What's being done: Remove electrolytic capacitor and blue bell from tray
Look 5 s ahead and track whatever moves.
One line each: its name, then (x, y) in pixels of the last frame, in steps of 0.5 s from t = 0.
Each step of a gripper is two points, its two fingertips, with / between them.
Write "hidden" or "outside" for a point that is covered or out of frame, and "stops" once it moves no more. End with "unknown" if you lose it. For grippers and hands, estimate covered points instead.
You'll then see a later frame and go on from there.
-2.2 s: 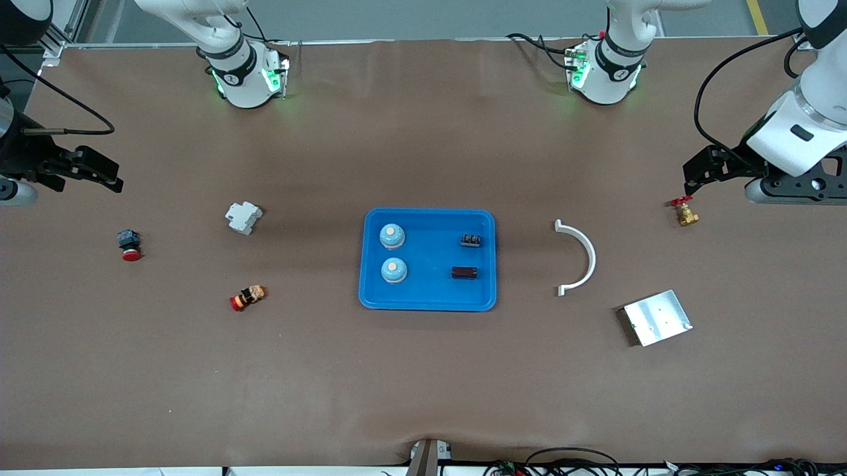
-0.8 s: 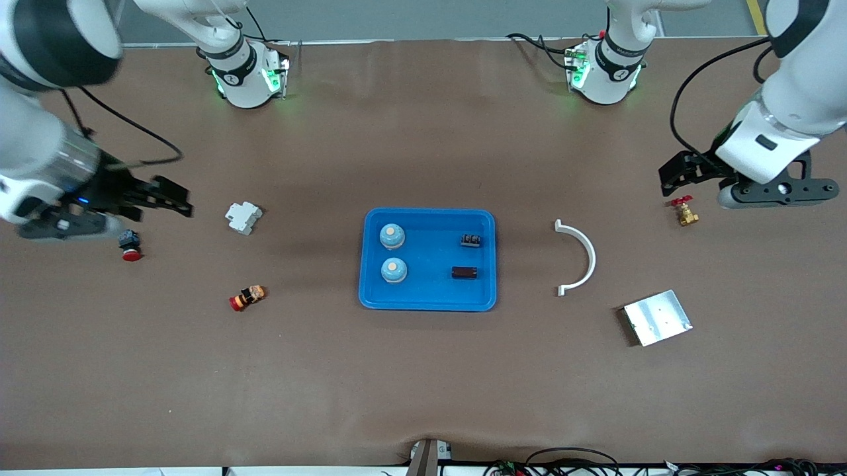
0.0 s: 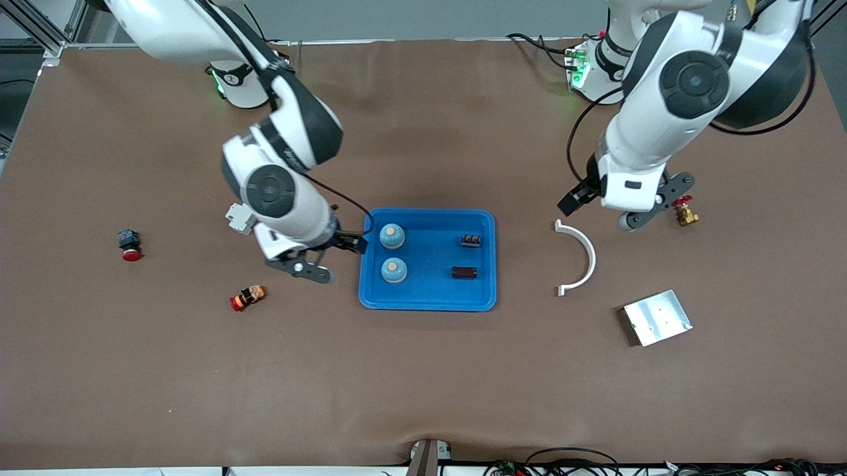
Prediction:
blue bell: (393, 270) (393, 270) (393, 270) (393, 270) (393, 270) (393, 270) (393, 270) (393, 270) (391, 275) (363, 284) (307, 287)
robot's left gripper: (569, 209)/(604, 182) (523, 230)/(545, 197) (504, 237)/(519, 202) (481, 244)/(494, 210) (476, 248)/(487, 215) (475, 256)/(482, 223) (471, 258)/(476, 225) (465, 257)/(471, 225) (467, 259)/(473, 227) (468, 255)/(473, 233) (467, 252)/(469, 240)
robot's right gripper: (317, 237)/(355, 248) (370, 237)/(404, 249) (370, 252)/(403, 265) (378, 256)/(411, 267) (378, 258)/(410, 268) (380, 259)/(412, 270) (376, 263)/(409, 274) (380, 265)/(411, 275) (385, 271)/(407, 278) (357, 279)/(381, 288) (293, 285)/(320, 290)

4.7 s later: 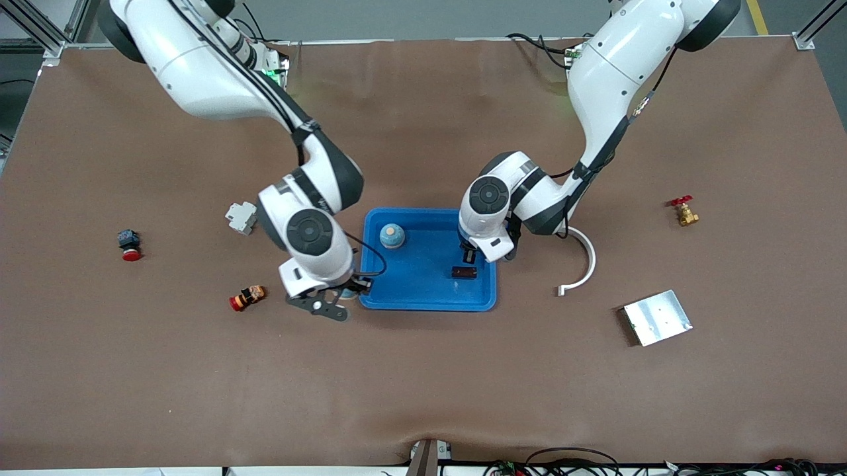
blue bell: (345, 288) (283, 287) (223, 276) (188, 264) (181, 252) (180, 241) stops
robot's left gripper: (468, 252)/(471, 239) (467, 254)/(470, 243) (466, 256)/(472, 245) (478, 265)/(487, 256) (516, 258)/(529, 253) (532, 260)/(546, 259) (541, 259)/(554, 259) (549, 259)/(561, 261) stops
robot's right gripper: (333, 282)/(357, 290) (272, 280)/(298, 284) (201, 269)/(228, 269) (170, 268)/(196, 265) (159, 248)/(184, 244) (167, 242)/(191, 237) (163, 240)/(194, 234) (159, 243)/(194, 237) (232, 242)/(270, 242) (310, 235)/(346, 240) (360, 235)/(394, 241)

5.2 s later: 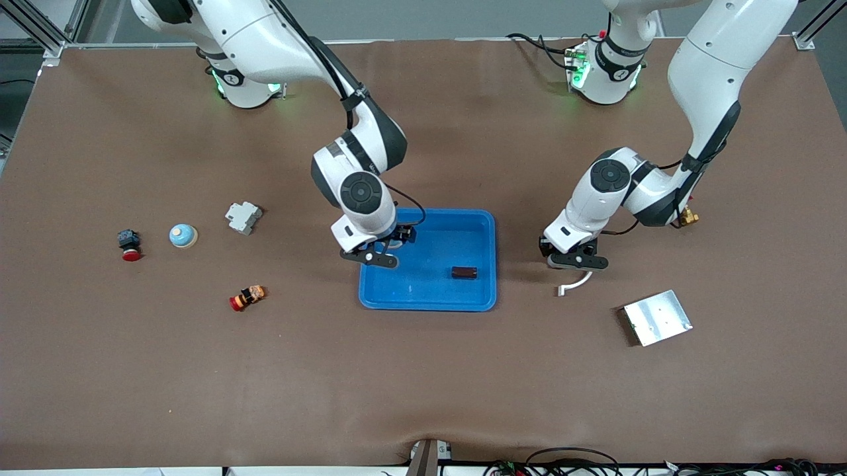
blue bell: (392, 235) hidden hidden hidden hidden hidden hidden hidden hidden hidden (197, 291)
robot's left gripper: (551, 262)/(563, 263) (536, 261)/(567, 264) (535, 262)/(569, 263) (543, 266)/(580, 264) (533, 270)/(570, 263) (512, 275)/(540, 252) (486, 279)/(504, 248) (484, 288)/(499, 255) (478, 291)/(490, 257) (469, 299)/(476, 265) (466, 299)/(470, 265)
robot's right gripper: (369, 232)/(403, 238) (379, 238)/(412, 245) (383, 235)/(416, 242) (382, 234)/(415, 240) (379, 233)/(412, 239) (383, 234)/(407, 239) (385, 239)/(407, 243) (326, 258)/(350, 263) (208, 291)/(235, 288) (177, 299)/(202, 293) (184, 293)/(210, 287)

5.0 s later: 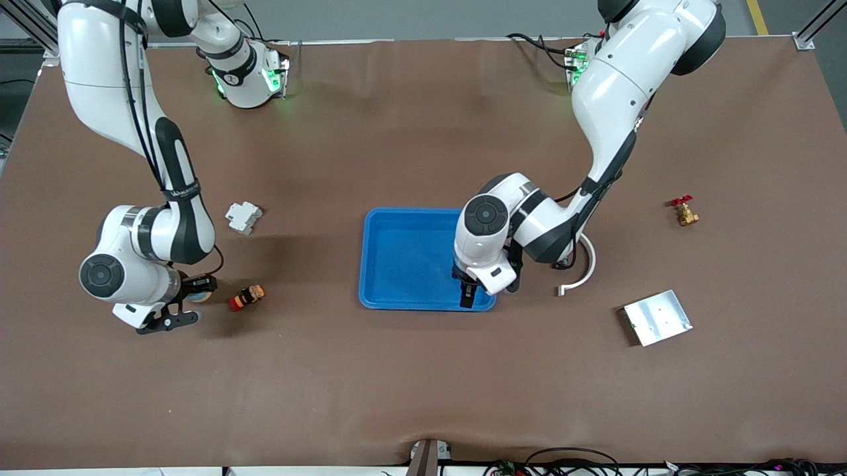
robot's left gripper: (466, 299)/(470, 265) (458, 292)/(464, 259) (460, 292)/(465, 259) (462, 291)/(468, 258) (462, 290)/(467, 259) (461, 279)/(465, 269) (462, 271)/(468, 262) (487, 262)/(497, 255) (540, 253)/(553, 250) (580, 251)/(593, 251) (604, 252)/(617, 252)
robot's right gripper: (184, 293)/(210, 288) (180, 293)/(215, 285) (151, 290)/(190, 283) (121, 254)/(165, 248) (98, 206)/(149, 202) (64, 200)/(118, 199) (47, 199)/(100, 200) (54, 203)/(108, 203) (55, 203)/(109, 203) (59, 203)/(112, 204) (63, 203)/(116, 204)

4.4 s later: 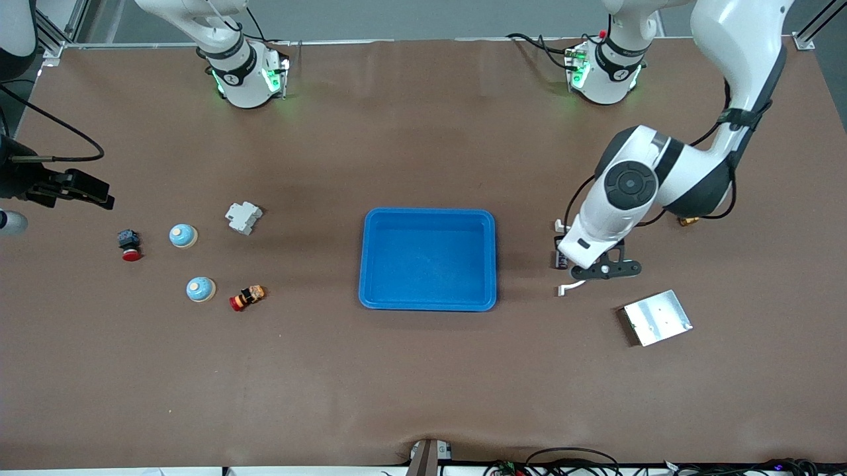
robot's left gripper: (574, 254)/(586, 252) (600, 251)/(613, 252) (610, 251)/(622, 252) (604, 246)/(616, 248) (610, 253)/(622, 255) (611, 259)/(622, 261) (612, 261)/(623, 263) (610, 262)/(621, 264) (605, 262)/(627, 266) (601, 265)/(636, 269) (612, 273)/(648, 275)

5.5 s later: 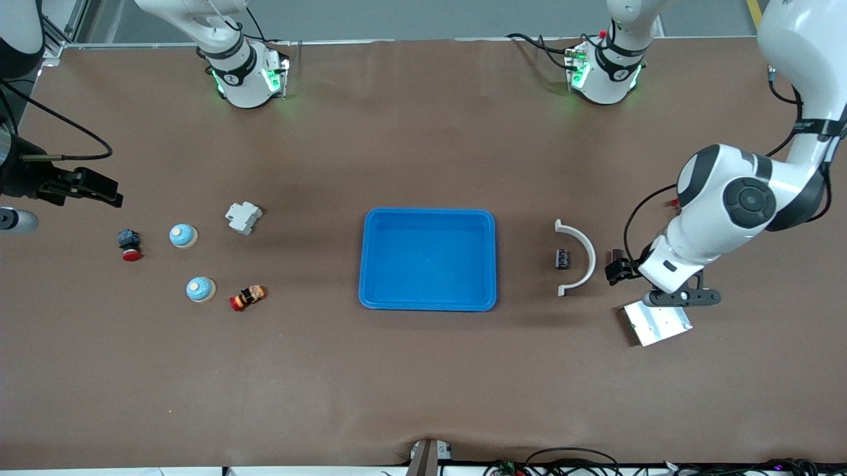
robot's left gripper: (613, 282)/(653, 281) (623, 289)/(663, 286) (627, 295)/(667, 289) (616, 292)/(661, 288) (639, 272)/(689, 274) (680, 232)/(734, 237) (676, 203)/(730, 208) (676, 202)/(729, 206) (670, 199)/(723, 202) (673, 191)/(727, 194) (668, 189)/(722, 192)

